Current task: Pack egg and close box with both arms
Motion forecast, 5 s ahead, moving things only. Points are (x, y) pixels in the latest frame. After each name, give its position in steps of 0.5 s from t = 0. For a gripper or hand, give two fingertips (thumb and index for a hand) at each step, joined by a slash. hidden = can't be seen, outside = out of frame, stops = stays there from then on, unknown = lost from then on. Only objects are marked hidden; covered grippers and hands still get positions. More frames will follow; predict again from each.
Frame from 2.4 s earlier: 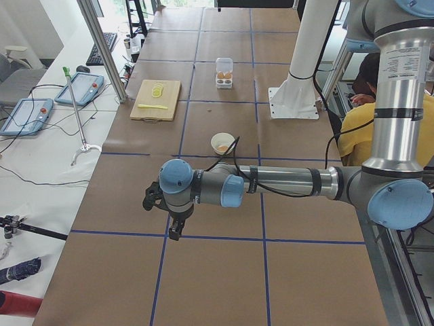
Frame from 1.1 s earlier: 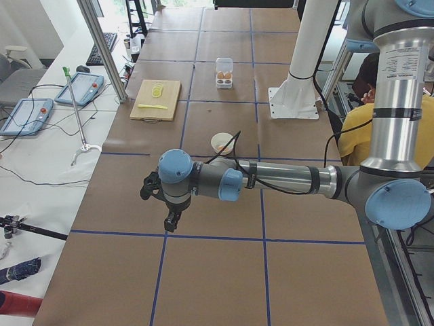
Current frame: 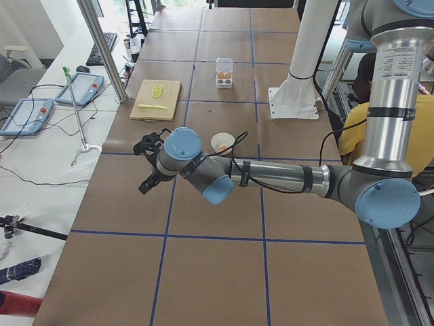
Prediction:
person's hand: outside outside outside outside outside outside outside outside (365, 120)/(358, 122) (360, 124)/(354, 126) (357, 126)/(351, 127)
robot's left gripper: (147, 188)/(166, 173) (163, 164)/(177, 148) (191, 144)/(195, 128) (210, 139)/(210, 126) (216, 144)/(216, 132) (219, 147)/(220, 136) (222, 148)/(223, 137) (222, 150)/(222, 139) stops

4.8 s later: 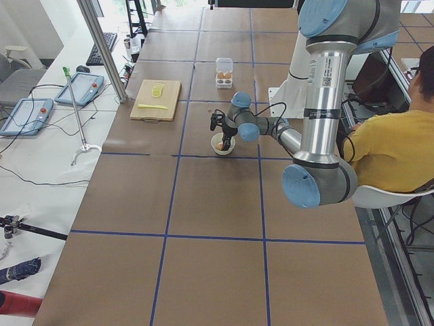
brown egg: (220, 146) (221, 145) (221, 143) (219, 135) (216, 119) (212, 103) (212, 82) (217, 78) (223, 78) stops
person's hand: (357, 127)/(352, 128) (356, 125)/(350, 126) (354, 123)/(348, 125) (353, 122)/(347, 124) outside outside (356, 86)/(360, 84) stops
robot's left gripper: (223, 151)/(224, 141) (222, 150)/(223, 141) (222, 150)/(223, 142) (221, 145)/(222, 138) (217, 133)/(219, 126) (211, 107)/(217, 102) (212, 79)/(218, 75) (220, 72)/(227, 69) (222, 77)/(229, 74) stops

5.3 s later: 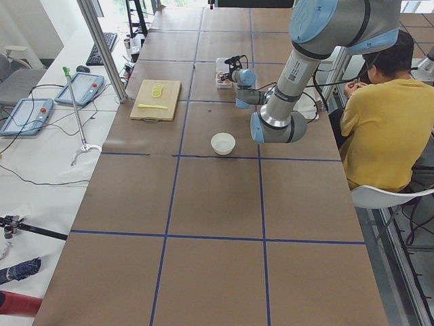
robot's left gripper: (223, 75)/(230, 73) (221, 75)/(232, 71) (216, 72)/(229, 68) (209, 81)/(222, 75) (187, 98)/(200, 90) (154, 126)/(170, 118) (148, 191)/(163, 176) (176, 238)/(184, 214) (186, 241)/(192, 216) (183, 238)/(190, 214) (182, 237)/(189, 213)
robot's right gripper: (212, 10)/(210, 5) (212, 10)/(210, 5) (212, 10)/(210, 5) (212, 11)/(210, 5) (212, 11)/(210, 5) (212, 11)/(211, 6) (212, 10)/(210, 5) (212, 11)/(210, 6) (214, 20)/(213, 15) (219, 40)/(220, 36) (222, 58)/(222, 55)

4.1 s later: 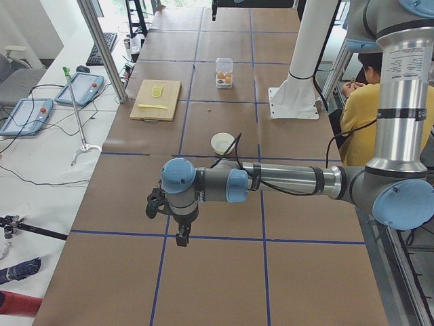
robot's right gripper: (214, 22)/(214, 18) (220, 43)/(220, 39) (222, 60)/(222, 57) (222, 66)/(222, 66) (219, 65)/(219, 65) (213, 51)/(213, 51) (213, 25)/(213, 25) (215, 6)/(215, 5) (220, 7)/(218, 1) stops

